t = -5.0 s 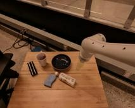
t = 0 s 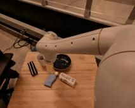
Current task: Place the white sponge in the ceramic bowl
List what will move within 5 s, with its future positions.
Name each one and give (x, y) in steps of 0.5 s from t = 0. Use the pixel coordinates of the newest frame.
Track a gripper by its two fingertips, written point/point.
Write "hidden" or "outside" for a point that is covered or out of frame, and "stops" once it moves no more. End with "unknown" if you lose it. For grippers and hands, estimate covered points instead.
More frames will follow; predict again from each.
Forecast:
robot's right gripper: (50, 72)/(54, 57) (50, 70)/(53, 55) (53, 75)/(54, 61) (51, 76)/(52, 62) (51, 77)/(52, 63) (51, 82)/(52, 69) (49, 85)/(50, 72) (49, 87)/(50, 76) (49, 84)/(50, 77) (49, 82)/(50, 77) (49, 81)/(50, 77)

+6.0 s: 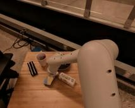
pale blue-white sponge: (49, 79) (50, 76) (52, 72) (53, 68) (54, 64) (56, 60) (57, 57) (58, 53) (59, 49) (59, 51) (59, 52)
robot's right gripper: (49, 82)/(50, 75) (49, 73)/(49, 72) (52, 63)/(52, 62) (63, 59)/(63, 58) (62, 56)/(63, 52) (61, 53)/(62, 50) (62, 51)/(62, 49) (61, 49)/(62, 48) (60, 52)/(62, 46) (61, 56)/(64, 44) (60, 54)/(62, 46)

